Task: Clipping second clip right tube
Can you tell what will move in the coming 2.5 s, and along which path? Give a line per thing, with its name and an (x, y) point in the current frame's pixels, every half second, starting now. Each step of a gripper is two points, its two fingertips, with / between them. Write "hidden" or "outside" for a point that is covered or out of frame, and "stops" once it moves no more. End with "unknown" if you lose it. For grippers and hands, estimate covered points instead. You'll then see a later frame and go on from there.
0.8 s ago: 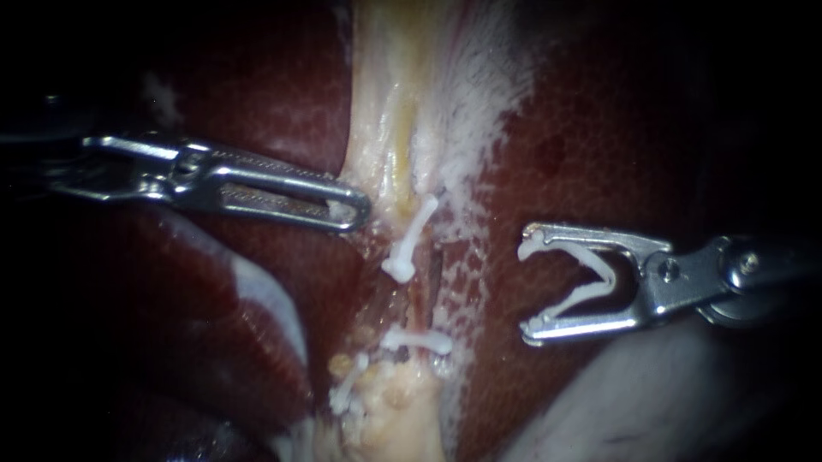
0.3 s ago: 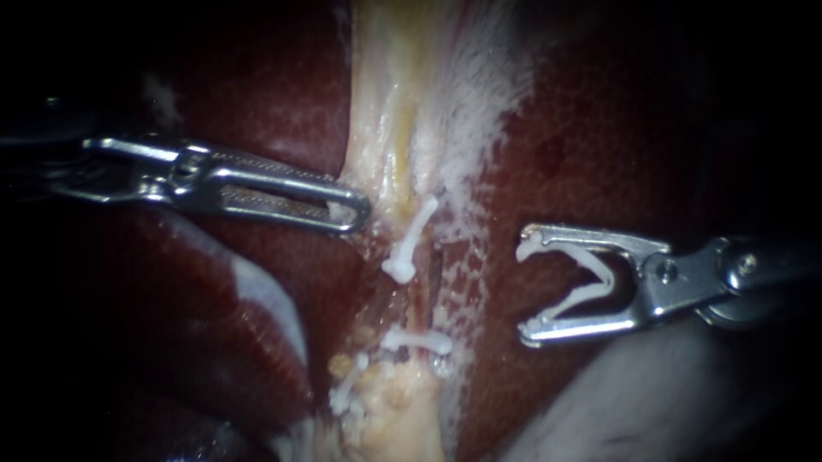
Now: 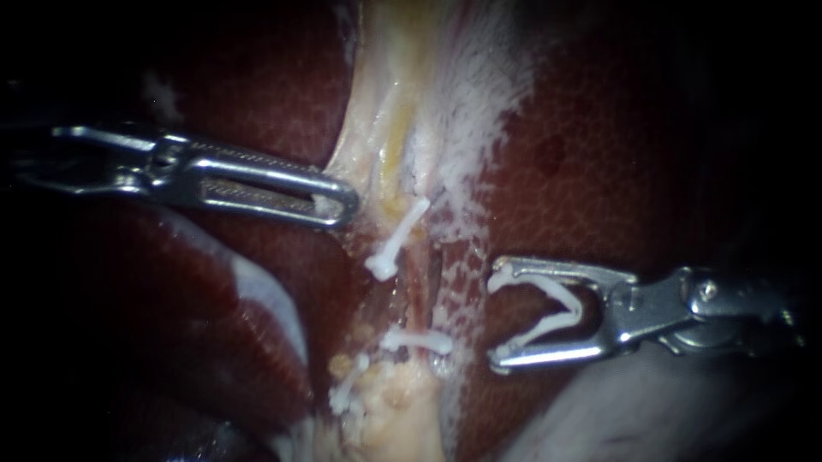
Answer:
white surgical clip: (536, 313) (483, 323) (454, 330) (432, 335) stops
left gripper: (357, 207)/(352, 195) (335, 208)/(330, 194) stops
right gripper: (495, 266)/(493, 362) (451, 284)/(437, 368) (422, 291)/(409, 373) (399, 300)/(387, 375) (394, 314)/(387, 363) (390, 327)/(387, 351)

